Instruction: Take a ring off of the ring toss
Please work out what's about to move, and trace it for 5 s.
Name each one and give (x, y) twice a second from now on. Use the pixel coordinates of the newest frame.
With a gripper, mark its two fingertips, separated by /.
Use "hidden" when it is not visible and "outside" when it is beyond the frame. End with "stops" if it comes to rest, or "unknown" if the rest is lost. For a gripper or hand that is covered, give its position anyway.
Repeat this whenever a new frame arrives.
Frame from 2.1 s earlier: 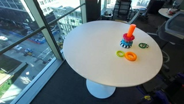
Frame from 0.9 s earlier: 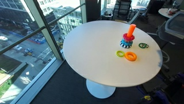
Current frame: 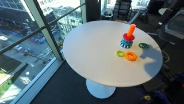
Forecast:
gripper: (164, 25)/(158, 28) (162, 25)/(156, 29) (157, 29)/(150, 31) (149, 31)/(142, 33) (141, 33)/(134, 36) (136, 36)/(129, 39) (135, 37)/(128, 40) (135, 37)/(128, 40) (134, 36)/(127, 39) stops

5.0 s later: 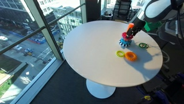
gripper: (133, 36)/(127, 38) (133, 35)/(127, 37) (134, 36)/(129, 38) (138, 38)/(130, 40) (137, 38)/(129, 40) (135, 37)/(128, 39) (133, 37)/(125, 39) (131, 37)/(124, 38) (131, 36)/(123, 37) stops

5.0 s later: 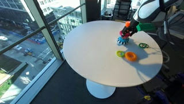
pink ring: (125, 34) (125, 31) (126, 27) (128, 22) (126, 23) (123, 27) (122, 33) (121, 40) (121, 46) (121, 49) (121, 49)
gripper: (130, 36)/(122, 37) (130, 34)/(123, 35) (131, 30)/(124, 31) (133, 25)/(125, 25) (132, 25)/(124, 25) (129, 29)/(122, 30) (126, 37)/(119, 39) (127, 43)/(120, 45) (127, 47)/(121, 49) (127, 49)/(120, 52) (129, 49)/(121, 52)

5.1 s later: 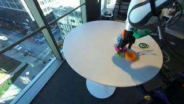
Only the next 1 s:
gripper: (129, 49)/(121, 51) (132, 42)/(125, 45) (138, 34)/(129, 37)

